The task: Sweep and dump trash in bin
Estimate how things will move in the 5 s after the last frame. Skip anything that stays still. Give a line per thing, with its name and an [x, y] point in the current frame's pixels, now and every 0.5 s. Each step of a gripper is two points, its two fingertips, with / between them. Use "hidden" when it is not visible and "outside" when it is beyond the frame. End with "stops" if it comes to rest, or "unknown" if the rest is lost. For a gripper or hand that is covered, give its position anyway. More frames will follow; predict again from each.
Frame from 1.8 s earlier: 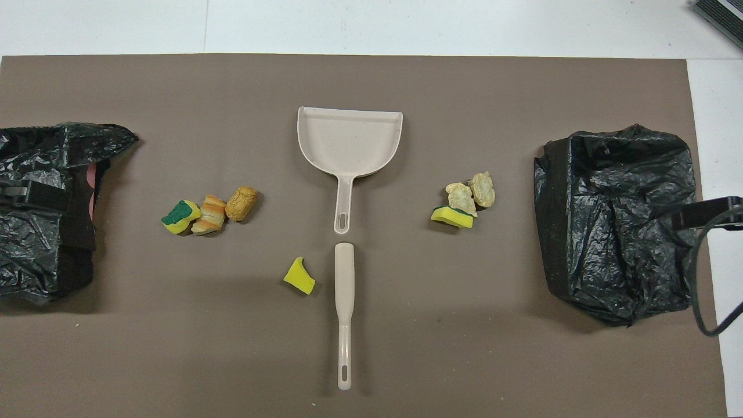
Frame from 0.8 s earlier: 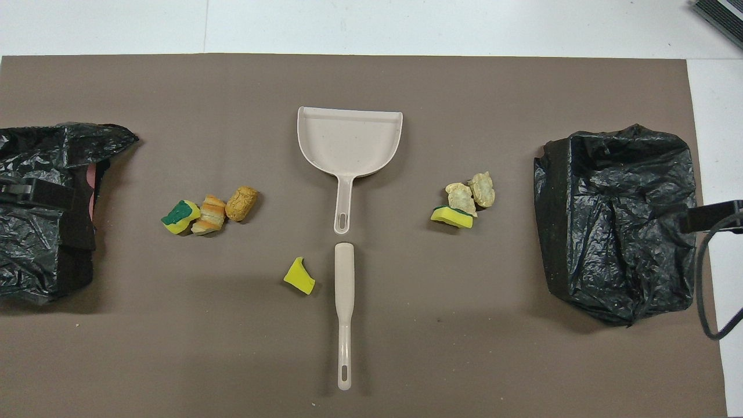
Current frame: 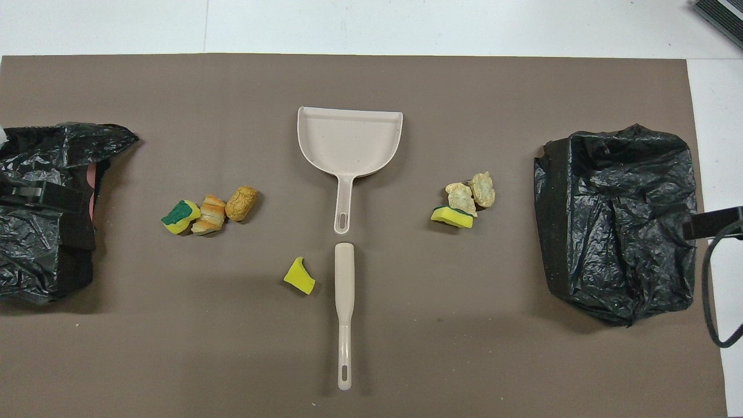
beige hand brush: [345, 313] [345, 313] [345, 313] [345, 313] [345, 313] [345, 313] [345, 313] [338, 312] [319, 303] [291, 283] [224, 237]
yellow sponge wedge: [300, 276] [300, 276] hidden hidden [300, 276] [300, 276] [300, 276] hidden hidden hidden [228, 238]
robot's left gripper: [78, 206]/[13, 202] [127, 219]/[69, 210] [223, 253]/[171, 237] [335, 309]/[288, 295] [367, 347]/[323, 337] [367, 351]/[332, 347] [363, 349]/[335, 347] [345, 341]/[333, 341] [333, 338]/[320, 338] [305, 316]/[292, 318] [228, 270]/[216, 271]
robot's right gripper: outside/[690, 230] [712, 228]/[645, 232] [555, 208]/[499, 209] [470, 215]/[421, 209] [425, 216]/[380, 202] [361, 218]/[318, 206] [353, 224]/[312, 215] [341, 229]/[328, 227] [344, 227]/[331, 226] [363, 216]/[322, 209] [348, 217]/[334, 214]

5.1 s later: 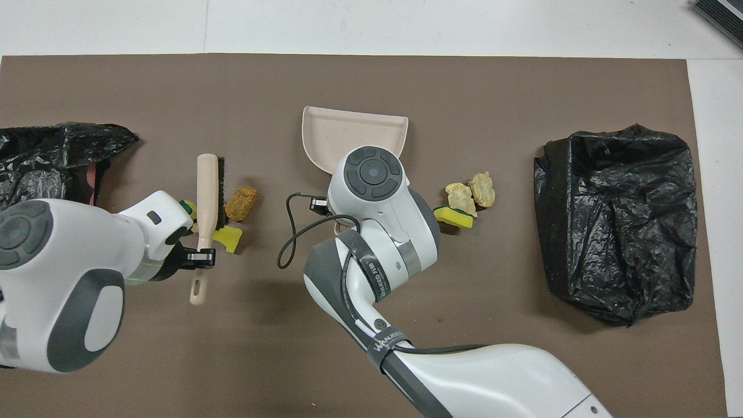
beige dustpan: [354, 158] [347, 165] [336, 207] [326, 228] [319, 235] [317, 237] [317, 237] [323, 236] [327, 236] stops
beige hand brush: [206, 225] [143, 188] [137, 212] [175, 239] [222, 253] [281, 270] [272, 248] [244, 201] [236, 181] [264, 218] [289, 255]
green and yellow sponge piece: [180, 216] [180, 216] [180, 216] [204, 223] [249, 232] [309, 249] [306, 235] [290, 216] [293, 217] [300, 235] [312, 263]
striped croissant piece: [210, 215] [210, 215] [210, 215] [225, 216] [258, 217] [309, 230] [316, 230] [332, 236] [338, 237] [339, 241] [350, 247]
golden brown nugget: [241, 203] [241, 203] [241, 203] [251, 198] [267, 192] [280, 187] [279, 187] [281, 186] [284, 189] [303, 206] [338, 228]
yellow sponge wedge: [228, 238] [229, 236] [229, 236] [240, 238] [294, 245] [329, 254] [320, 261] [320, 266] [324, 265] [324, 268] [329, 272]
robot's left gripper: [210, 261]/[197, 261] [139, 219]/[126, 218] [128, 243]/[115, 242] [170, 274]/[157, 273] [215, 283]/[202, 281] [271, 303]/[259, 298] [267, 283]/[255, 279] [226, 234]/[215, 228] [213, 202]/[204, 194] [246, 246]/[238, 238] [273, 283]/[264, 275]
robot's right gripper: [350, 216]/[336, 213] [357, 224]/[342, 224] [396, 256]/[385, 267] [400, 256]/[393, 270] [387, 265]/[380, 279] [388, 265]/[381, 279] [388, 265]/[381, 278] [394, 266]/[387, 279] [400, 264]/[393, 277] stops

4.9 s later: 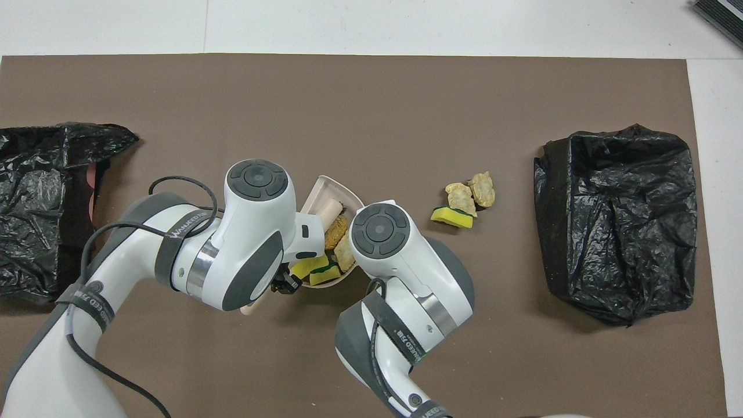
beige dustpan: [326, 237] [350, 223] [397, 207] [528, 190] [643, 203] [661, 216] [666, 232] [681, 252] [560, 212] [433, 173] [360, 154]
beige hand brush: [294, 255] [267, 251] [257, 262] [291, 309] [302, 333] [310, 339] [319, 340] stops
green and yellow sponge piece: [309, 266] [326, 249] [367, 231] [492, 218] [606, 234] [613, 254] [593, 264] [594, 266] hidden [594, 266] [594, 266]
striped croissant piece: [346, 250] [367, 236] [413, 219] [541, 203] [653, 210] [637, 222] [604, 227] [614, 225] hidden [616, 226] [616, 226]
golden brown nugget: [336, 231] [351, 215] [391, 196] [513, 178] [620, 192] [612, 211] [584, 219] stops
yellow sponge wedge: [325, 275] [344, 260] [388, 245] [516, 234] [635, 244] [641, 256] [619, 266] [620, 272] hidden [620, 272] [620, 272]
robot's left gripper: [275, 285]/[266, 277] [238, 263]/[227, 257] [247, 292]/[235, 289] [295, 347]/[282, 346] [311, 370]/[299, 371] [311, 368]/[297, 369] [315, 351]/[280, 355] [267, 266]/[221, 277] [184, 203]/[133, 203] [110, 191]/[57, 194] [93, 197]/[39, 203]
robot's right gripper: [401, 267]/[394, 280] [403, 263]/[395, 276] [470, 242]/[462, 256] [621, 221]/[614, 238] outside outside outside outside [656, 276]/[639, 291] [438, 258]/[420, 261] [346, 210]/[332, 205]

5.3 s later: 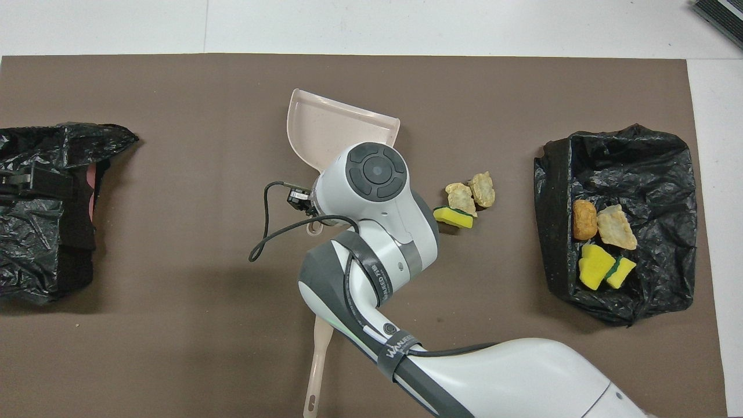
beige dustpan: [340, 149] [334, 176] [333, 181] [333, 181] [333, 181] [333, 181] [333, 181] [326, 166] [292, 135] [254, 122] [223, 148]
robot's left gripper: [69, 194]/[7, 198] [69, 199]/[5, 201] [86, 205]/[24, 202] [189, 213]/[135, 199] [301, 214]/[253, 206] [339, 208]/[296, 207] [353, 222]/[318, 224] [339, 216]/[325, 217] [292, 179]/[277, 179] [221, 170]/[208, 163] [163, 176]/[159, 163]
robot's right gripper: [325, 215]/[310, 211] [332, 240]/[316, 237] [418, 232]/[373, 228] [488, 213]/[437, 223] [597, 187]/[543, 195] [606, 190]/[552, 199] [643, 184]/[585, 192] [684, 199]/[622, 204] [696, 223]/[630, 230] [614, 318]/[552, 327] [441, 384]/[383, 377]

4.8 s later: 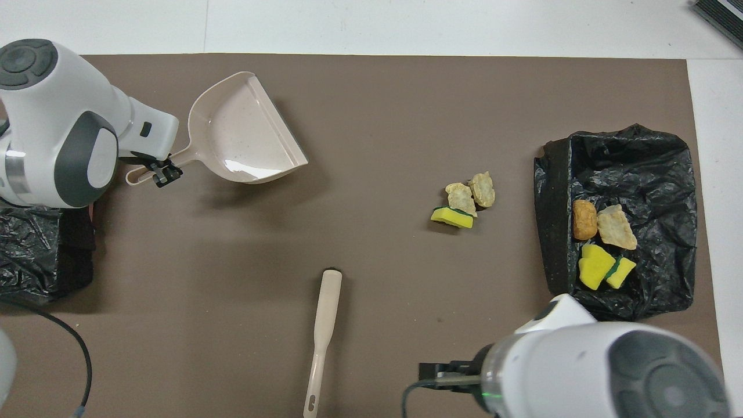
beige dustpan: [230, 135] [216, 169] [218, 189] [219, 198] [219, 199] [231, 202] [278, 212] [320, 220] [342, 226] stops
beige hand brush: [323, 340] [323, 340] [322, 340] [321, 341] [324, 343] [351, 331] [448, 272] [512, 245] [481, 257] [436, 280] [419, 288]
yellow sponge strip with green edge: [452, 217] [452, 217] [452, 217] [452, 217] [452, 217] [452, 217] [452, 217] [452, 217] [439, 229] [399, 255] [364, 265]
pale pastry chunk: [461, 199] [461, 199] [461, 199] [461, 199] [461, 199] [461, 199] [461, 199] [461, 199] [441, 208] [392, 232] [362, 244]
pale pastry chunk: [482, 189] [482, 189] [482, 189] [482, 189] [482, 189] [482, 189] [482, 189] [482, 189] [461, 195] [410, 215] [378, 224]
robot's left gripper: [176, 172]/[169, 159] [148, 189]/[146, 175] [157, 208]/[157, 194] [159, 207]/[159, 193] [160, 208]/[160, 194] [167, 213]/[166, 199] [216, 225]/[215, 211] [260, 240]/[257, 226] [286, 255]/[281, 241] [284, 255]/[279, 241] [279, 247]/[275, 233]
robot's right gripper: [500, 373]/[439, 372] [351, 372]/[306, 352] [327, 374]/[286, 358] [335, 378]/[294, 362] [327, 376]/[304, 367] [341, 371]/[329, 367] [460, 305]/[446, 304] [549, 268]/[536, 272] [503, 280]/[491, 283] [447, 308]/[435, 311] [423, 322]/[411, 323]

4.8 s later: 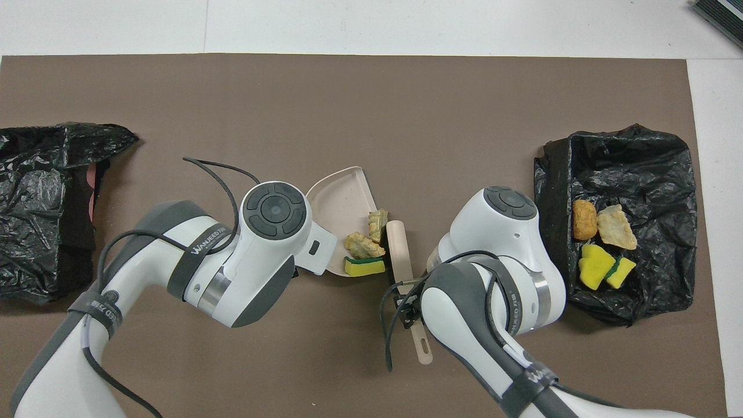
beige dustpan: [338, 226] [340, 221] [329, 204] [284, 177] [193, 169] [109, 188] [15, 214] hidden hidden hidden hidden
beige hand brush: [409, 290] [440, 283] [454, 288] [430, 316] [393, 342] [376, 343] stops
yellow sponge strip with green edge: [365, 266] [362, 263] [348, 248] [298, 225] [206, 220] [119, 238] [16, 269] hidden hidden [1, 239] [1, 239]
pale pastry chunk: [362, 245] [363, 243] [352, 228] [307, 202] [216, 196] [133, 214] [21, 240] hidden hidden [0, 204] [1, 203]
pale pastry chunk: [377, 225] [379, 222] [368, 206] [323, 179] [232, 173] [150, 190] [43, 214] [37, 207] [38, 199] stops
robot's left gripper: [281, 253]/[277, 239] [275, 239]/[272, 225] [270, 222]/[268, 208] [227, 187]/[226, 172] [128, 181]/[129, 165] [32, 196]/[34, 180] outside outside outside outside outside
robot's right gripper: [419, 321]/[407, 322] [474, 311]/[461, 313] [474, 315]/[460, 318] [434, 360]/[420, 361] [403, 376]/[390, 377] [384, 373]/[371, 374] [388, 359]/[353, 360] [435, 292]/[388, 287] [504, 246]/[450, 235] [647, 201]/[587, 197] [719, 205]/[653, 201]

